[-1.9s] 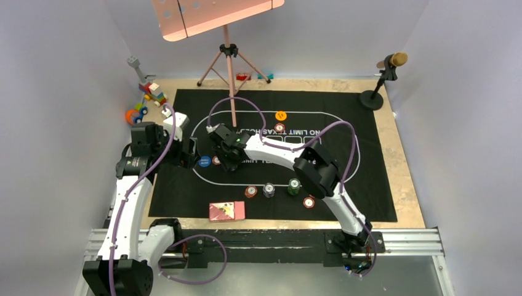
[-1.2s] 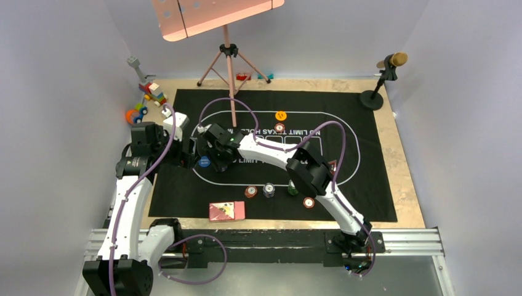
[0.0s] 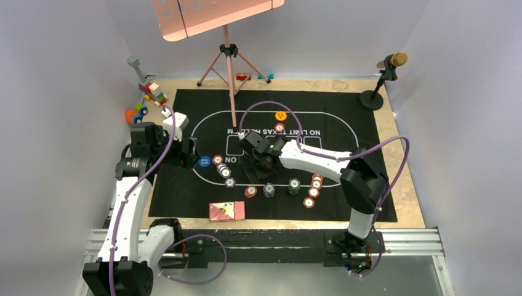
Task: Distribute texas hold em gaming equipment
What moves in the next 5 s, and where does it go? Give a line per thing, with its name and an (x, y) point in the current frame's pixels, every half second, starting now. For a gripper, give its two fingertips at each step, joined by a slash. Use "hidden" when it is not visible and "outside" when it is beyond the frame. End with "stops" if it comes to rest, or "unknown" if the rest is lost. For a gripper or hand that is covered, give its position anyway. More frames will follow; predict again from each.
blue poker chip stack: (268, 190) (270, 189) (271, 189) (272, 188) (271, 188) (268, 184) hidden (298, 121) stops
blue poker chip: (268, 190) (270, 190) (271, 190) (272, 190) (271, 189) (269, 186) (276, 170) stops
robot's right gripper: (254, 180)/(270, 170) (263, 188)/(279, 179) (265, 189)/(276, 183) (266, 193)/(279, 184) (268, 192)/(277, 187) (263, 188)/(272, 183) (277, 149)/(286, 146) (291, 124)/(300, 124) (290, 119)/(302, 119) (290, 118)/(307, 118) (281, 174)/(301, 169)

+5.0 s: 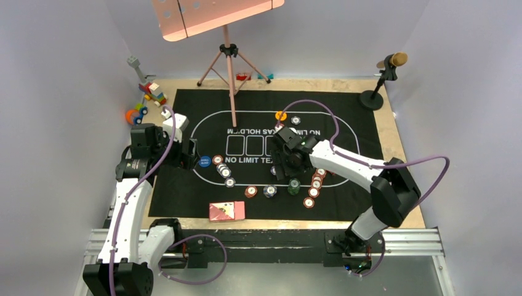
blue poker chip stack: (270, 191) (270, 191) (270, 191) (270, 191) (270, 191) (272, 185) (289, 172) (315, 164) (316, 162) stops
red poker chip: (321, 172) hidden hidden hidden hidden hidden (321, 172) (324, 174) (329, 179) stops
robot's right gripper: (282, 176)/(302, 171) (281, 182)/(300, 176) (260, 184)/(279, 176) (259, 193)/(275, 185) (262, 194)/(273, 188) (266, 192)/(275, 188) (280, 163)/(290, 161) (315, 149)/(324, 151) (314, 151)/(323, 153) (314, 148)/(327, 151) (308, 132)/(318, 134)

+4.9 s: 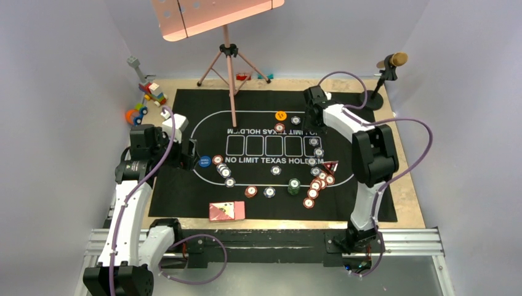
robot's right gripper: (308, 131)/(318, 133) (312, 139)/(319, 140) (318, 151)/(324, 152) (310, 132)/(316, 132) (312, 137)/(316, 138) (315, 151)/(319, 152) (318, 160)/(322, 160) (285, 150)/(301, 148) (285, 179)/(301, 175) (288, 188)/(302, 184) (289, 188)/(299, 185)

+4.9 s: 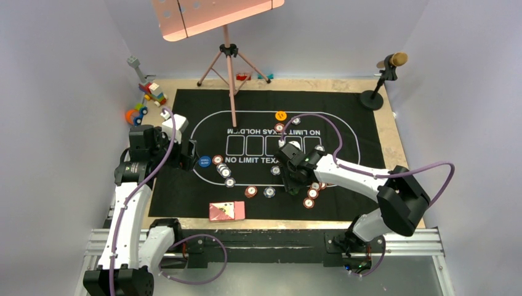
green poker chip stack: (294, 185) hidden hidden hidden (233, 159) stops
robot's right gripper: (289, 188)/(299, 185) (284, 178)/(294, 175) (252, 161)/(261, 158) (231, 160)/(240, 156) (228, 162)/(238, 157) (229, 159)/(242, 152) (268, 174)/(287, 167) (283, 182)/(302, 177) (283, 189)/(301, 184) (287, 190)/(300, 187) (289, 190)/(299, 187)

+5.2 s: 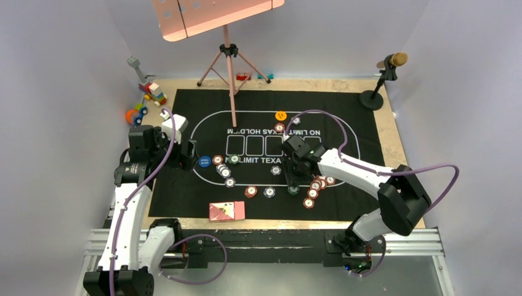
green poker chip stack: (295, 182) hidden hidden (313, 123) (312, 123) hidden (312, 123) stops
green poker chip stack: (293, 190) (293, 190) (293, 190) (293, 190) (293, 190) (293, 190) (293, 190) (293, 190) (293, 190) (295, 189) (320, 161)
robot's right gripper: (290, 184)/(299, 182) (304, 133)/(314, 134) (308, 117)/(317, 119) (308, 123)/(317, 124) (305, 122)/(319, 125) (292, 119)/(311, 121) (285, 178)/(306, 175) (283, 187)/(302, 183) (287, 188)/(299, 185) (290, 188)/(299, 186) (315, 153)/(325, 155)

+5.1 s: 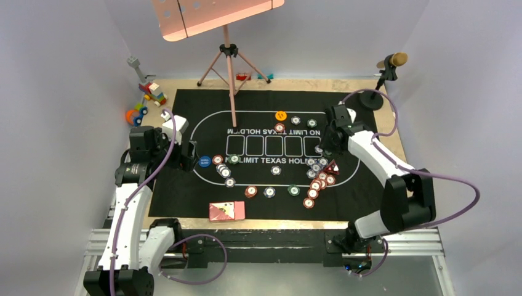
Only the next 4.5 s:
green poker chip stack: (328, 152) (340, 154) (340, 158) (340, 160) hidden hidden hidden hidden (339, 160) (339, 160)
robot's left gripper: (177, 149)/(198, 158) (177, 149)/(198, 158) (177, 149)/(198, 158) (177, 149)/(198, 158) (191, 149)/(208, 165) (212, 171)/(214, 195) (219, 189)/(218, 211) (225, 192)/(225, 214) (227, 199)/(226, 221) (227, 199)/(225, 221)
robot's right gripper: (324, 148)/(333, 151) (338, 150)/(347, 154) (338, 152)/(348, 158) (338, 143)/(353, 152) (305, 148)/(322, 151) (302, 153)/(319, 155) stops

